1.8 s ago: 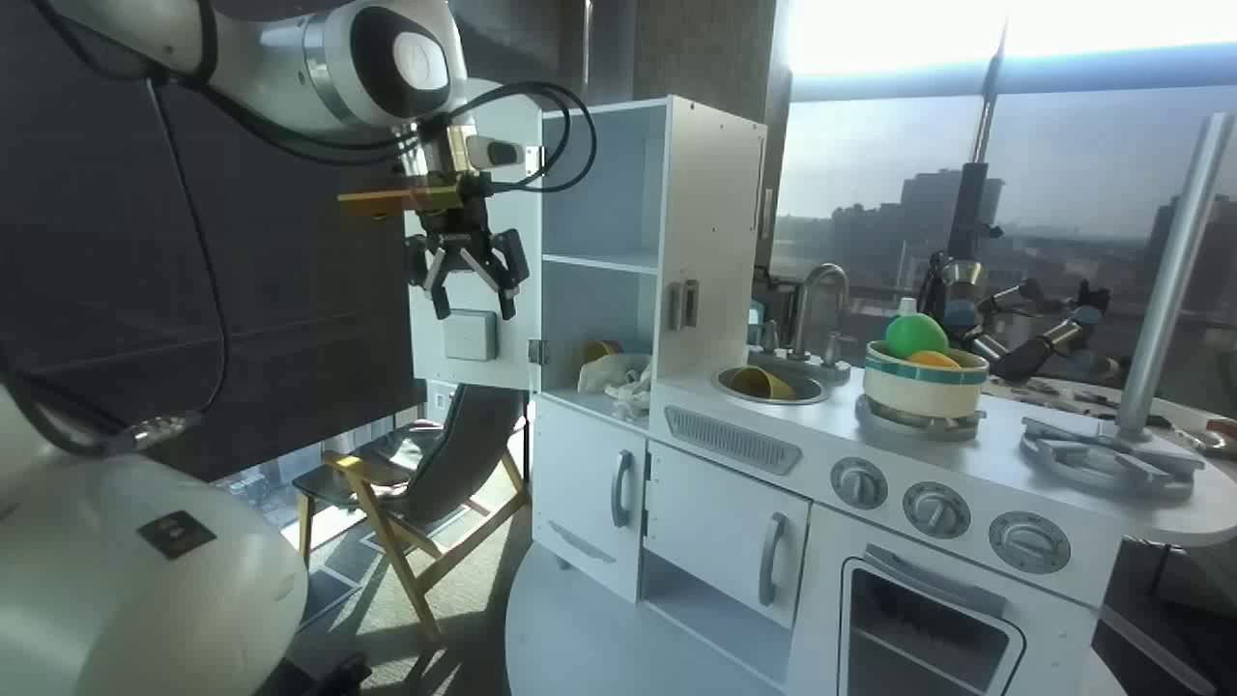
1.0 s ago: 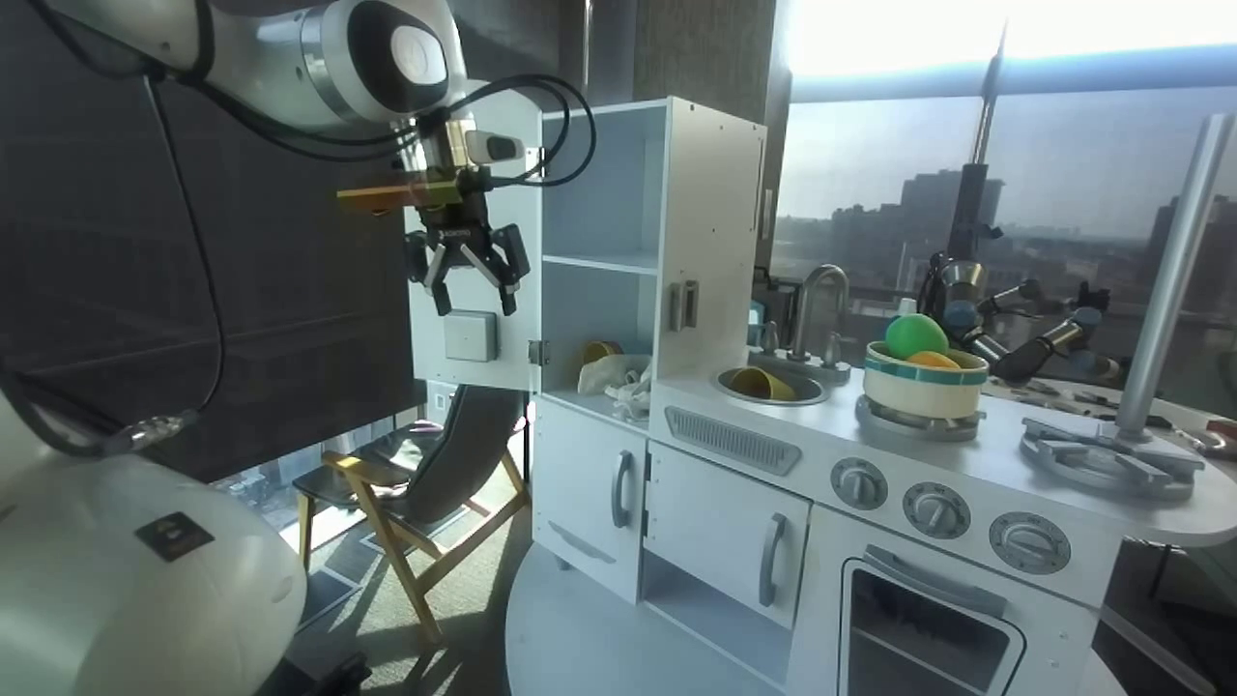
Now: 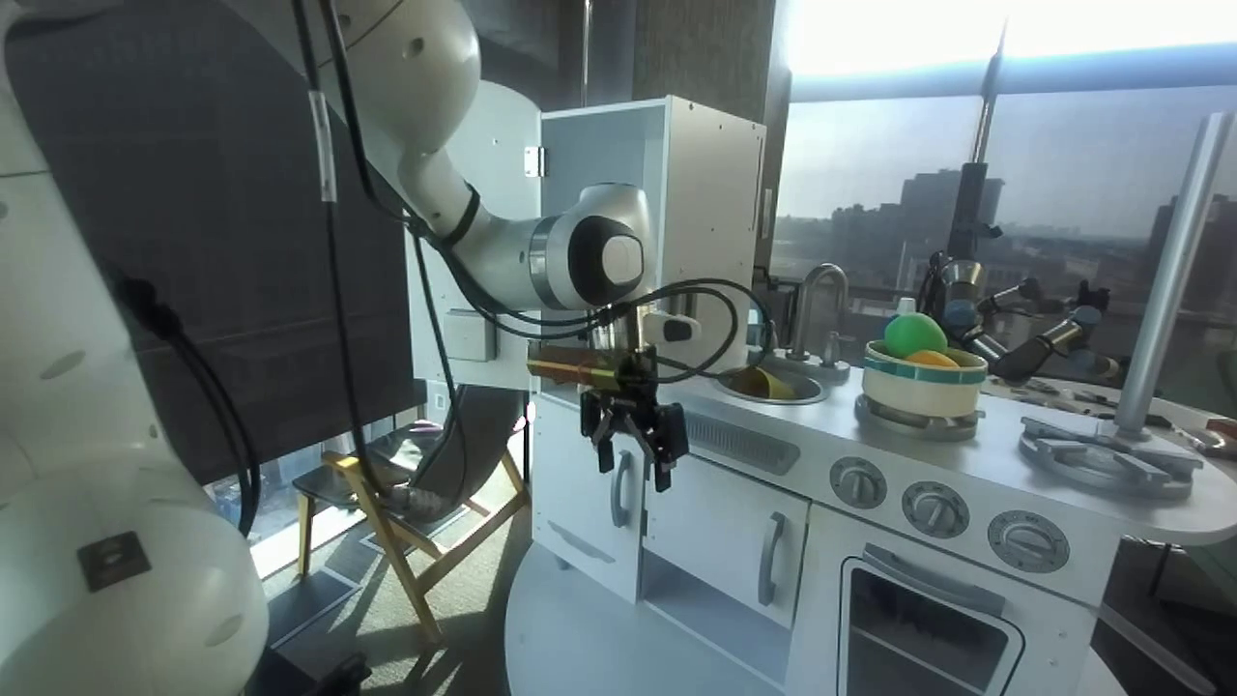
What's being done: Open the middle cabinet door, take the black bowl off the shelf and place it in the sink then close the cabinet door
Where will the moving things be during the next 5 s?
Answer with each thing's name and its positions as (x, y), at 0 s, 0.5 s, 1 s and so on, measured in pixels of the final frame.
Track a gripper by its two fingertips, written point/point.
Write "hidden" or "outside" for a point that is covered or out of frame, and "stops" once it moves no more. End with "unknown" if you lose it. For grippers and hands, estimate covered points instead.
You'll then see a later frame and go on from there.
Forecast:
white cabinet door with gray handle: (725, 532) (725, 532) (725, 532) (725, 532) (725, 532) (725, 532) (723, 532) (716, 535) (706, 543) stops
gripper: (662, 488)/(609, 472) (727, 512)/(665, 498) (758, 551)/(696, 530) (783, 556)/(719, 538) (814, 549)/(745, 538) (794, 547)/(737, 539) (779, 552)/(759, 548) (768, 557)/(753, 554) (734, 574)/(700, 571) (689, 530)/(626, 538) (724, 458)/(656, 482)

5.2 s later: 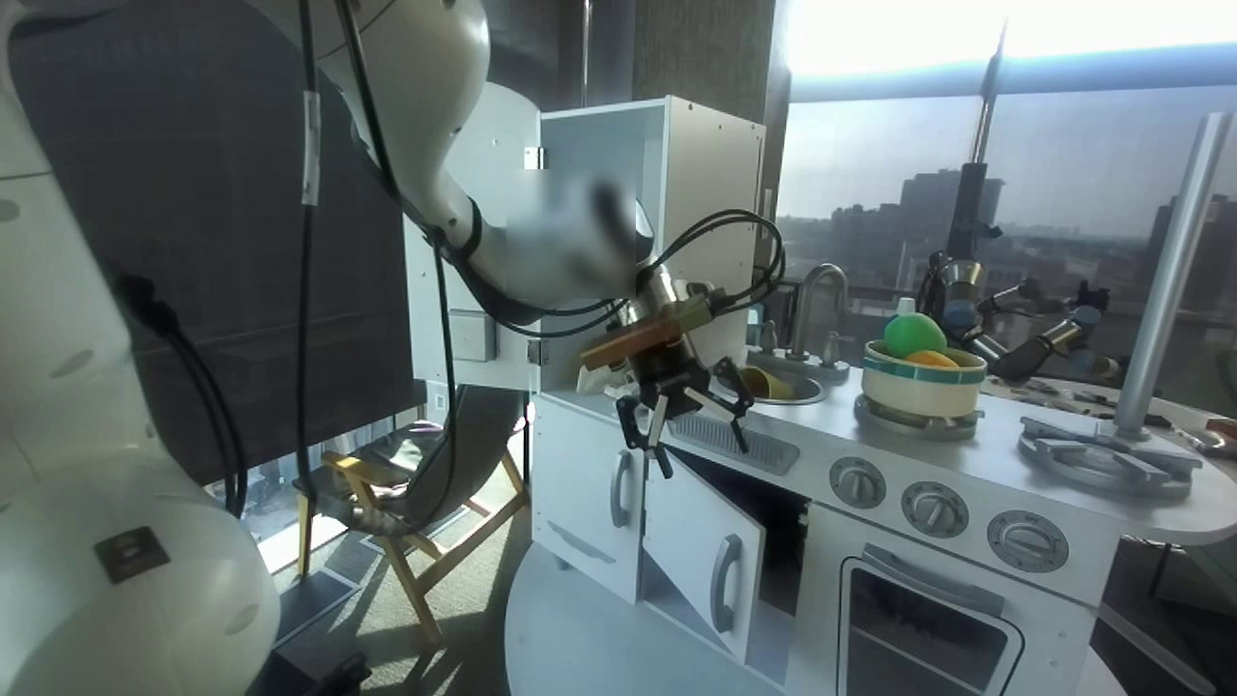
white cabinet door with gray handle: (702, 547) (702, 547) (702, 547) (689, 550) (649, 553) (598, 544) (578, 532) (578, 532) (578, 532) (574, 526) (566, 512)
gripper: (745, 449)/(675, 474) (762, 485)/(689, 497) (739, 517)/(670, 521) (716, 519)/(646, 518) (661, 514)/(592, 504) (626, 514)/(559, 499) (613, 484)/(547, 472) (619, 452)/(552, 427) (657, 509)/(591, 484) (654, 528)/(590, 510) (629, 510)/(568, 494)

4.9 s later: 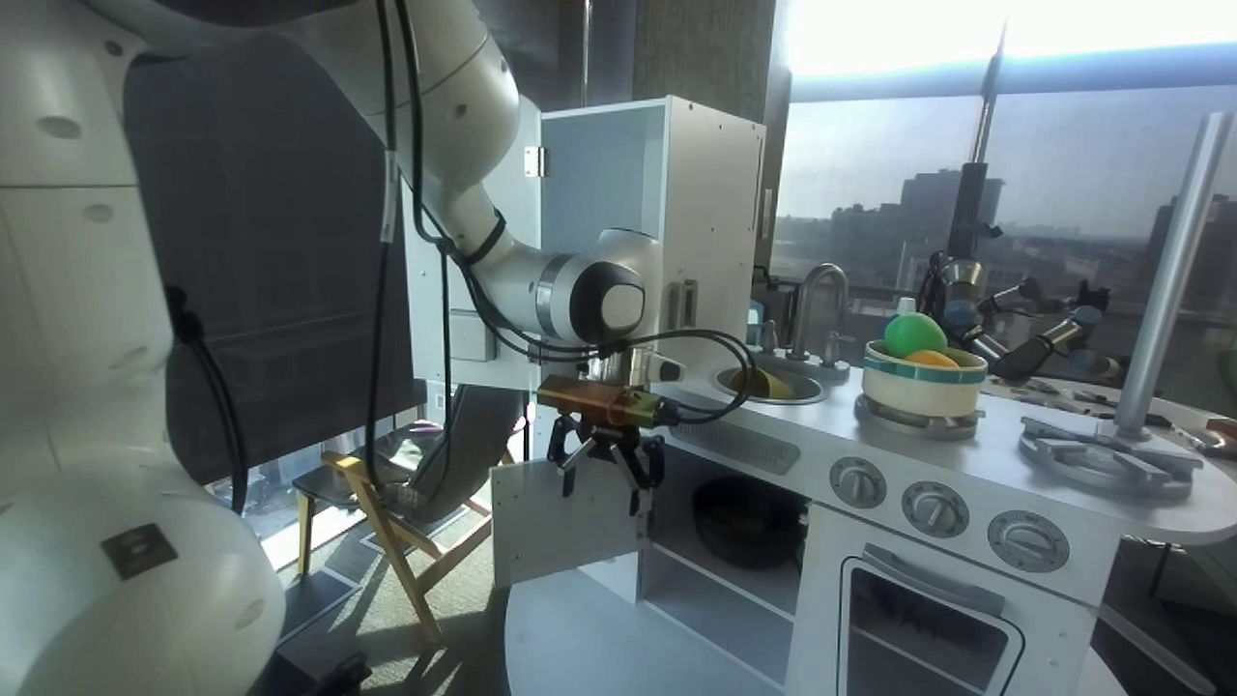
gripper: (631, 512)/(570, 496) (648, 511)/(588, 494) (685, 541)/(635, 514) (692, 559)/(658, 517) (691, 547)/(662, 501) (702, 549)/(678, 500) (723, 564)/(687, 516) (723, 583)/(685, 530) (729, 606)/(699, 547) (720, 597)/(693, 536) (723, 576)/(702, 514)

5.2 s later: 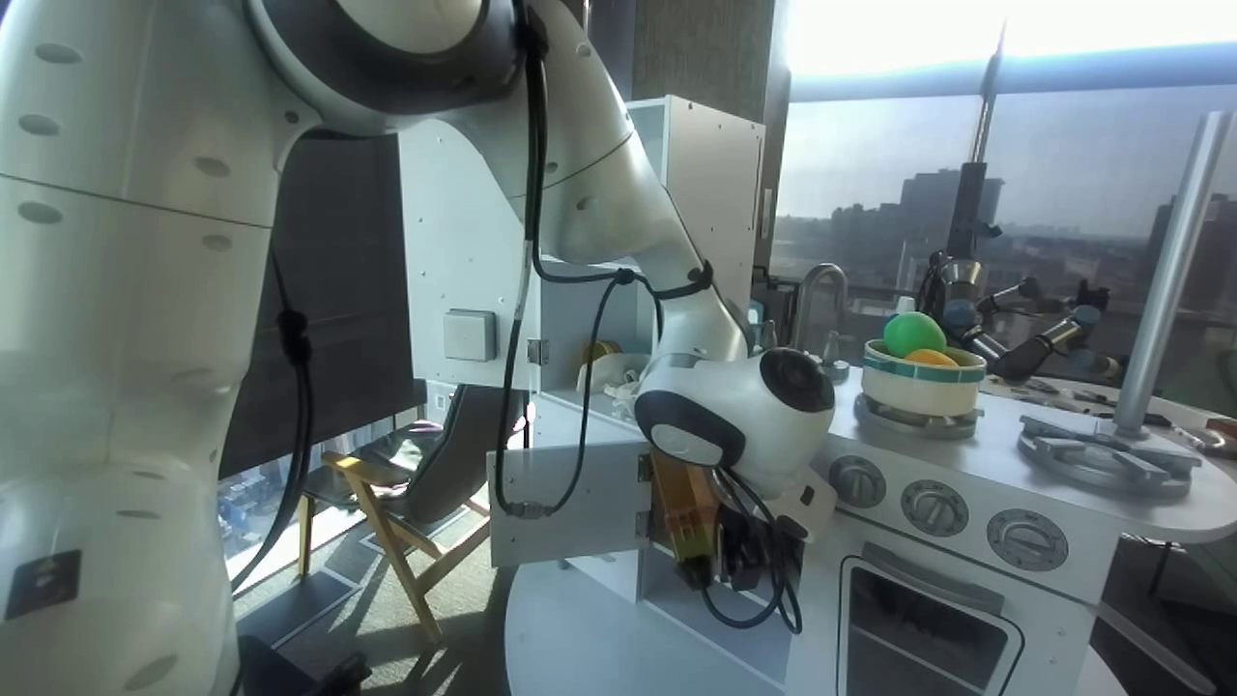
black bowl: (746, 524) (746, 524) (746, 524) (746, 524) (744, 522) (735, 534) (727, 562) (696, 570) (661, 573) (627, 529) (594, 483)
gripper: (724, 579)/(704, 517) (726, 586)/(714, 522) (728, 582)/(717, 525) (726, 562)/(722, 539) (729, 571)/(727, 565) (737, 585)/(735, 579) (739, 613)/(736, 607) (714, 642)/(710, 635) (695, 627)/(690, 621) (681, 563)/(675, 558) (649, 496)/(643, 493)

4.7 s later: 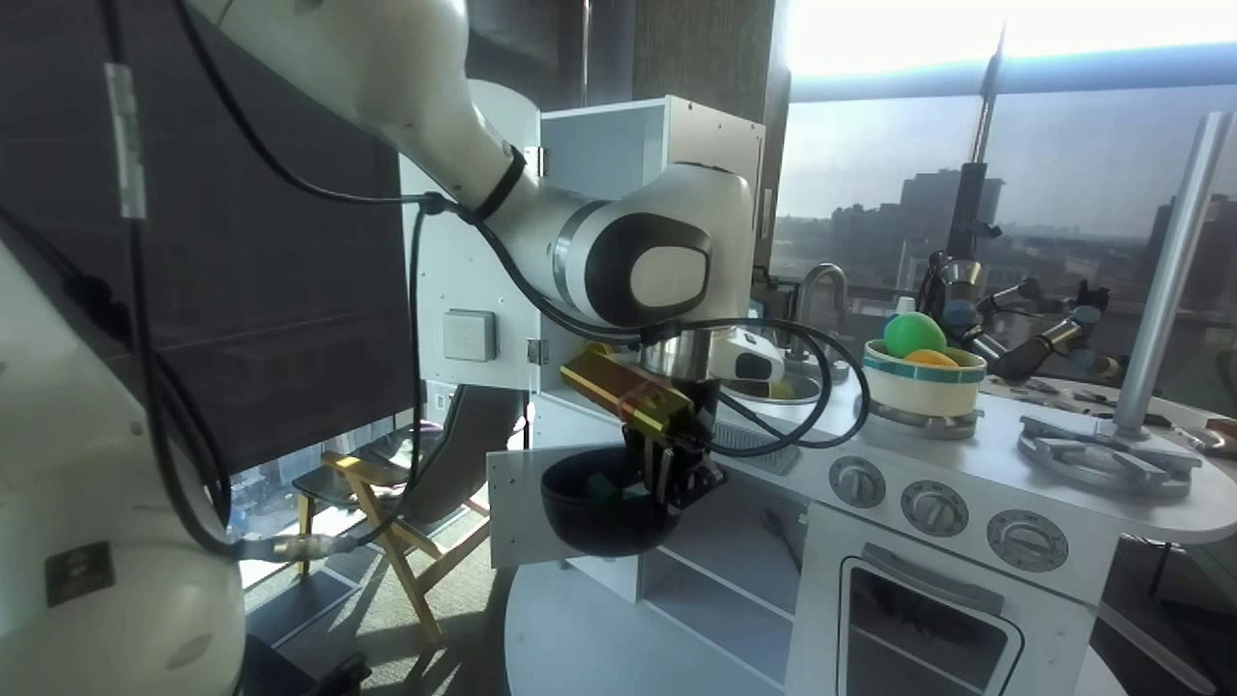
black bowl: (611, 501) (580, 468) (549, 435) (522, 403) (552, 380) (581, 354) (618, 316) (715, 292) (812, 269) (828, 309) (808, 335)
gripper: (667, 529)/(661, 525) (633, 473)/(626, 469) (602, 432)/(595, 430) (591, 407)/(584, 405) (618, 377)/(611, 375) (620, 374)/(615, 371) (652, 328)/(648, 324) (769, 273)/(766, 270) (837, 285)/(834, 282) (864, 329)/(862, 326) (839, 346)/(835, 343)

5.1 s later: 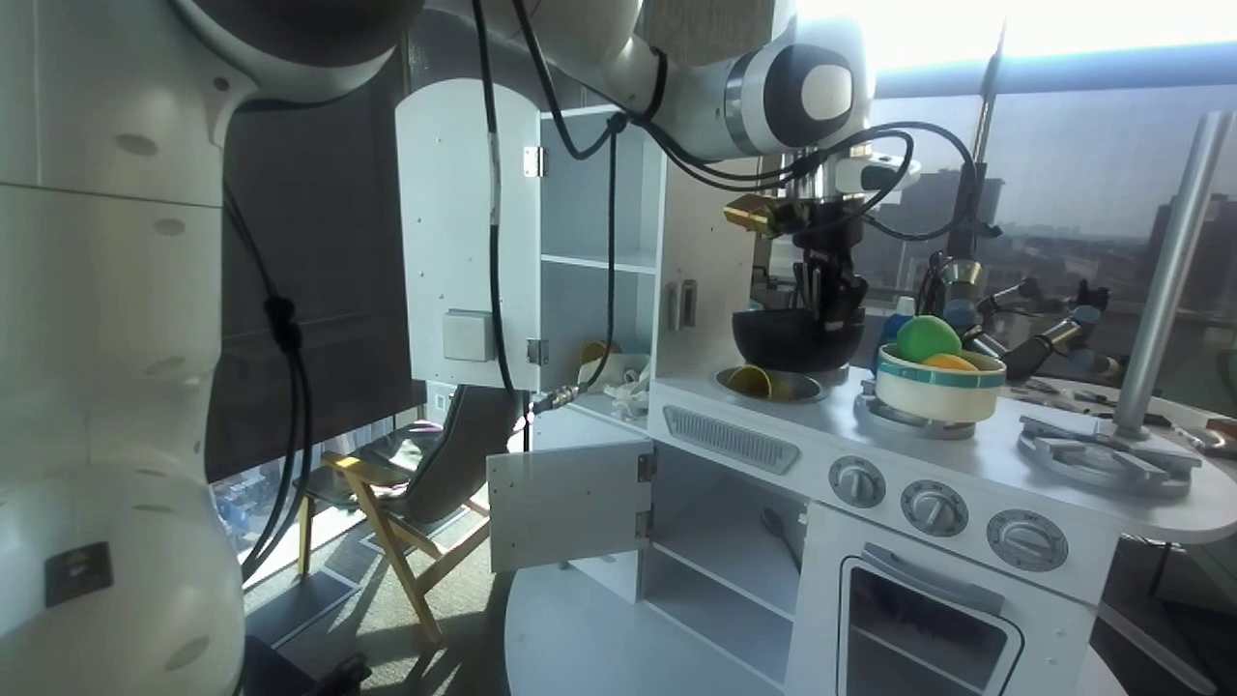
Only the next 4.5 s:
gripper: (832, 348)/(828, 346) (835, 350)/(814, 339) (834, 336)/(785, 319) (806, 368)/(745, 357) (805, 380)/(727, 378) (772, 402)/(695, 400) (731, 422)/(657, 420) (595, 420)/(530, 421) (542, 415)/(486, 400) (542, 448)/(488, 431)

